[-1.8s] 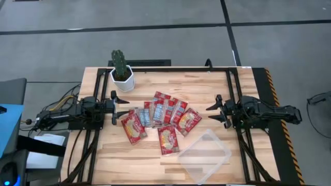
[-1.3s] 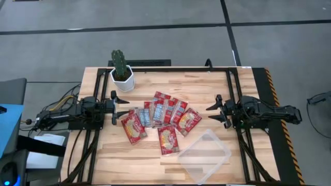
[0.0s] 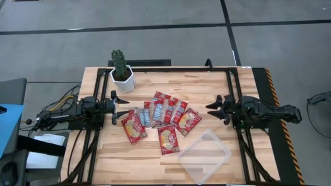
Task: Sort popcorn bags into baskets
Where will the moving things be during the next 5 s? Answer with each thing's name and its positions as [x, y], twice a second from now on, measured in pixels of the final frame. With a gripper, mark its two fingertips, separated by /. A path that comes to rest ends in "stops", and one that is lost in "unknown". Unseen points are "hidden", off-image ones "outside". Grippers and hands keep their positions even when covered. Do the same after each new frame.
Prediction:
robot's left gripper: [130, 103]/[130, 111] [129, 101]/[130, 108] [129, 99]/[129, 102] [127, 95]/[126, 95] [121, 108]/[122, 109] [115, 117]/[119, 118] [125, 128]/[129, 128] [126, 133]/[129, 133] [128, 134]/[131, 134] [131, 135]/[133, 135] [134, 131]/[135, 131]
robot's right gripper: [208, 112]/[206, 107] [210, 105]/[207, 104] [214, 91]/[211, 92] [198, 91]/[199, 89] [174, 94]/[178, 90] [155, 111]/[158, 106] [146, 123]/[150, 118] [146, 124]/[150, 119] [141, 128]/[145, 123] [141, 127]/[145, 122] [142, 134]/[145, 127]

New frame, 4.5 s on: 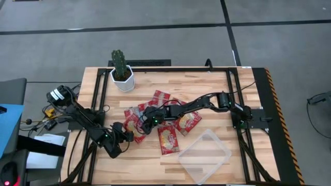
red popcorn bag: [134, 128] [137, 127] [140, 125] [157, 128] [179, 131] [201, 135] [197, 152] [195, 161] stops
robot's left gripper: [131, 135]/[133, 135] [134, 131]/[135, 131] [137, 131]/[139, 131] [144, 132]/[145, 132] [146, 127]/[147, 128] [148, 119]/[149, 119] [151, 121]/[152, 122] [151, 119]/[153, 120] [151, 118]/[154, 121] [147, 110]/[151, 112] [148, 112]/[151, 113]
robot's right gripper: [141, 127]/[145, 122] [142, 134]/[145, 127] [145, 129]/[145, 128] [149, 115]/[149, 114] [178, 114]/[178, 113] [209, 140]/[209, 140] [204, 163]/[205, 162] [201, 167]/[203, 165] [204, 161]/[208, 155] [182, 121]/[187, 118] [167, 117]/[173, 114]

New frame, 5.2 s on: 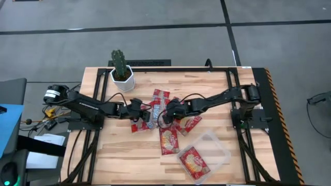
popcorn bag with nutrition label: [161, 112] [163, 112] [164, 113] [165, 112] [172, 116] [189, 136] [202, 152] [205, 151] [208, 151] stops
robot's left gripper: [148, 112]/[151, 113] [153, 116]/[155, 117] [155, 116]/[158, 117] [157, 119]/[159, 119] [158, 118]/[159, 119] [158, 121]/[159, 122] [158, 120]/[159, 121] [157, 119]/[159, 120] [157, 119]/[159, 120] [153, 117]/[154, 118] [139, 113]/[141, 114]
robot's right gripper: [166, 118]/[172, 116] [164, 115]/[170, 113] [163, 112]/[166, 111] [167, 114]/[167, 114] [177, 112]/[177, 112] [192, 138]/[192, 138] [209, 154]/[209, 154] [211, 153]/[211, 153] [217, 151]/[220, 150] [210, 143]/[215, 140] [180, 121]/[184, 117]

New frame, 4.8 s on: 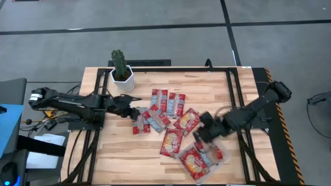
popcorn bag with nutrition label: [156, 118] [156, 118] [156, 119] [156, 119] [161, 118] [178, 131] [193, 151] [194, 163] stops
robot's left gripper: [138, 113]/[141, 113] [146, 116]/[148, 117] [150, 123]/[150, 123] [153, 126]/[153, 126] [155, 124]/[155, 124] [153, 120]/[153, 120] [152, 119]/[152, 119] [152, 119]/[152, 119] [151, 118]/[151, 118] [151, 116]/[153, 117] [151, 103]/[154, 105]
robot's right gripper: [195, 130]/[199, 127] [169, 117]/[173, 113] [165, 120]/[169, 117] [161, 122]/[164, 120] [165, 119]/[165, 118] [185, 124]/[185, 124] [203, 155]/[204, 155] [203, 164]/[204, 163] [202, 167]/[204, 165] [204, 149]/[210, 144] [196, 109]/[203, 107]

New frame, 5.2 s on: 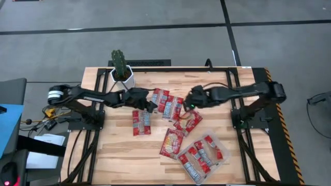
popcorn bag with nutrition label: [173, 108] [169, 108] [166, 107] [162, 107] [165, 107] [176, 109] [197, 132] [210, 147] [208, 150] stops
popcorn bag with nutrition label: [159, 100] [156, 99] [153, 97] [150, 96] stops
robot's left gripper: [155, 105]/[158, 106] [157, 109]/[160, 110] [156, 109]/[159, 110] [157, 112]/[160, 114] [160, 115]/[162, 116] [158, 110]/[159, 111] [155, 109]/[157, 111] [155, 107]/[157, 109] [155, 107]/[157, 108] [155, 107]/[157, 109] [158, 107]/[160, 109]
robot's right gripper: [189, 103]/[196, 101] [180, 106]/[187, 105] [171, 110]/[178, 109] [168, 107]/[170, 108] [169, 106]/[169, 106] [179, 104]/[179, 104] [206, 132]/[206, 132] [216, 146]/[216, 146] [214, 147]/[215, 146] [214, 145]/[217, 142] [202, 125]/[208, 121]

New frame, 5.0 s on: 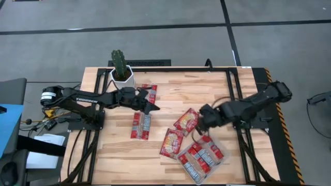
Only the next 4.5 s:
red popcorn bag: [188, 122] [188, 122] [188, 122] [184, 121] [180, 120] [179, 118] [185, 125] [194, 139] [204, 153] [198, 162]
robot's left gripper: [158, 107]/[160, 109] [165, 113]/[166, 114] [174, 115]/[176, 116] [169, 115]/[172, 117] [171, 116]/[174, 118] [171, 117]/[174, 119] [170, 119]/[173, 120] stops
robot's right gripper: [202, 125]/[208, 121] [199, 121]/[205, 119] [196, 121]/[202, 120] [189, 118]/[195, 118] [183, 114]/[189, 114] [180, 111]/[182, 111] [183, 104]/[183, 104] [192, 107]/[192, 107] [203, 146]/[203, 146] [197, 157]/[197, 156]

